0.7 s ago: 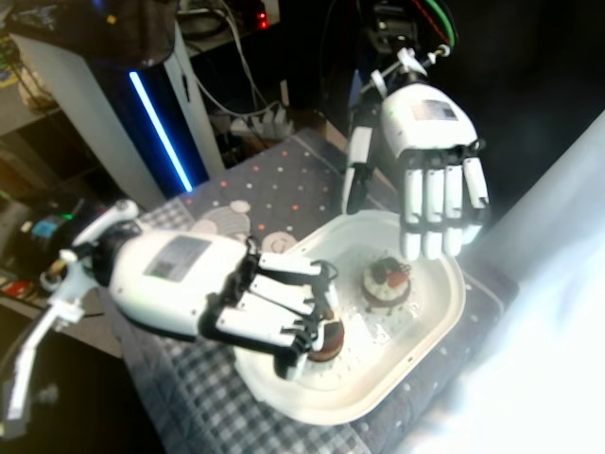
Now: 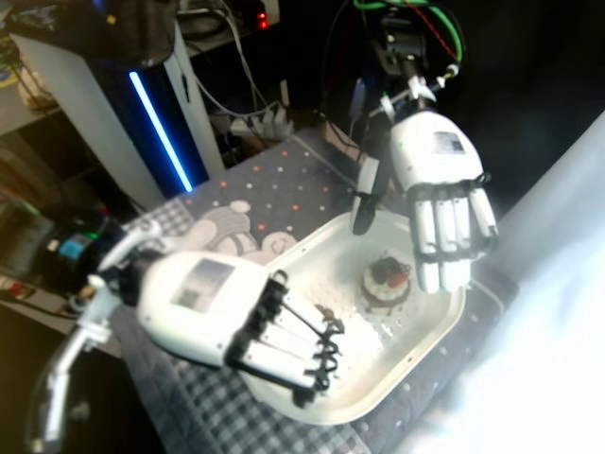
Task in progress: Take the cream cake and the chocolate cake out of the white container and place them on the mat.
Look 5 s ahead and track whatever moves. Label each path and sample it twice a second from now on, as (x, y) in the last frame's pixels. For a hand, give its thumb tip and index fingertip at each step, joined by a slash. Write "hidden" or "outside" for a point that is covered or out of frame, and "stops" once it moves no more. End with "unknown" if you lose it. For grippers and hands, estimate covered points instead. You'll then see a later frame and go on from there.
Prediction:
cream cake with fruit topping: (387, 285) (387, 285) (387, 283) (388, 278) (388, 273) (386, 252) (380, 204) (352, 163) (318, 151) (309, 164) (301, 177)
chocolate cake: (320, 336) hidden hidden hidden hidden hidden (303, 264) (251, 233) (210, 237) (208, 236) (206, 235)
left robot hand: (281, 306)/(334, 336) (296, 310)/(353, 340) (305, 314)/(361, 343) (306, 319)/(353, 344) (307, 323)/(346, 345) (302, 304)/(336, 320) (285, 249)/(324, 255) (236, 218)/(269, 216) (195, 222)/(227, 230) (192, 223)/(224, 232) (189, 223)/(222, 234)
right robot hand: (358, 232)/(429, 290) (357, 240)/(423, 303) (358, 248)/(417, 308) (366, 254)/(412, 301) (374, 261)/(407, 295) (375, 244)/(398, 274) (367, 192)/(383, 230) (340, 151)/(351, 184) (306, 142)/(315, 172) (298, 155)/(310, 183) (289, 167)/(306, 195)

